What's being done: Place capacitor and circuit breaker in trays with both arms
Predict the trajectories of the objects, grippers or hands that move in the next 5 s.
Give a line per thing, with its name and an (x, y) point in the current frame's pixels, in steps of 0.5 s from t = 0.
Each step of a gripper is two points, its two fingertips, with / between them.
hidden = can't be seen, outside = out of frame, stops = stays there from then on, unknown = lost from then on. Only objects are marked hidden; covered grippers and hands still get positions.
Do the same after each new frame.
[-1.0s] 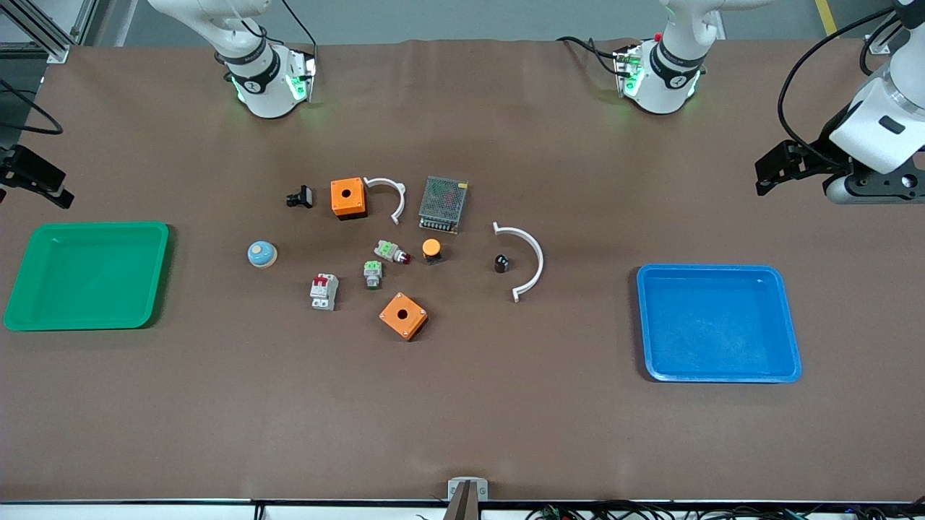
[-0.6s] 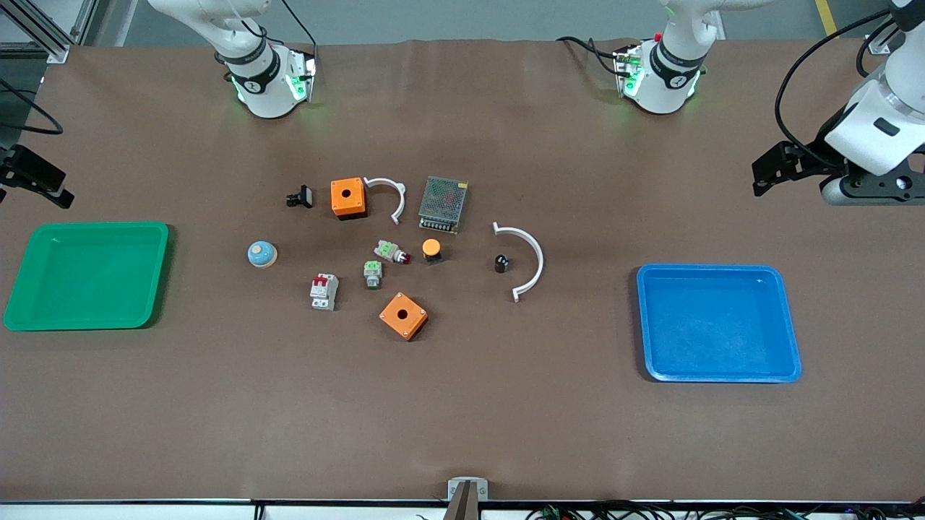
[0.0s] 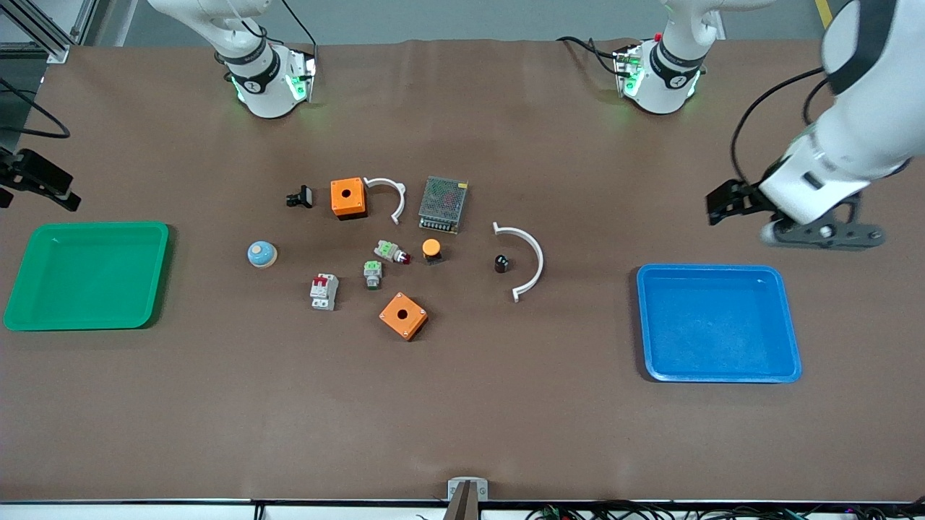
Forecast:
white and red circuit breaker: (324, 292) (324, 292) (324, 292) (324, 292) (324, 292) (324, 292) (324, 292) (321, 295) (231, 286) (140, 278) (62, 270)
small black capacitor: (502, 263) (502, 263) (502, 263) (502, 263) hidden hidden hidden hidden hidden hidden (748, 331)
robot's left gripper: (711, 221)/(767, 224) (610, 254)/(660, 250) (534, 267)/(575, 254) (496, 270)/(525, 256) (489, 267)/(511, 256) (490, 265)/(510, 256) (494, 265)/(507, 259) (532, 279)/(546, 272) (641, 298)/(656, 291) (719, 321)/(734, 317) (745, 329)/(759, 326)
robot's right gripper: (14, 203)/(76, 206) (92, 235)/(148, 233) (162, 252)/(215, 247) (257, 271)/(301, 268) (290, 281)/(330, 281) (297, 289)/(335, 288) (307, 290)/(333, 290) (311, 292)/(327, 292) (225, 281)/(244, 282) (84, 267)/(103, 267) (47, 269)/(65, 269)

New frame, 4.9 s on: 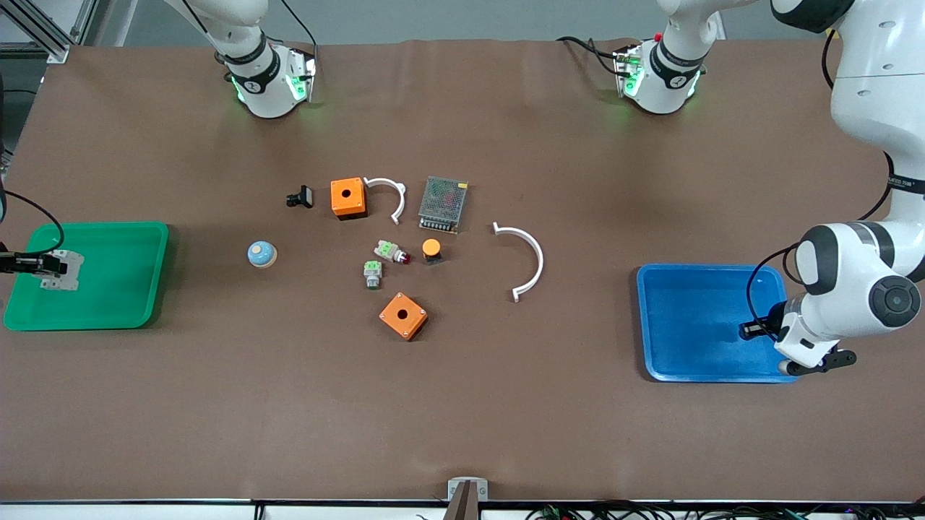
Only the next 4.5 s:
white and red circuit breaker: (61, 270) (70, 270) (79, 272) stops
robot's left gripper: (745, 329)/(759, 326) (741, 331)/(755, 328) (743, 339)/(777, 331) (794, 320)/(848, 320) (823, 243)/(885, 245) (804, 187)/(869, 189) (786, 160)/(850, 161) (780, 165)/(843, 165) (777, 177)/(840, 178) (777, 176)/(840, 178)
robot's right gripper: (45, 268)/(64, 268) (55, 267)/(71, 267) (64, 272)/(81, 271) (71, 272)/(87, 271) (36, 263)/(74, 262) (8, 217)/(55, 218) (79, 207)/(125, 209) (94, 209)/(143, 211) (54, 206)/(110, 209) (39, 208)/(97, 211)

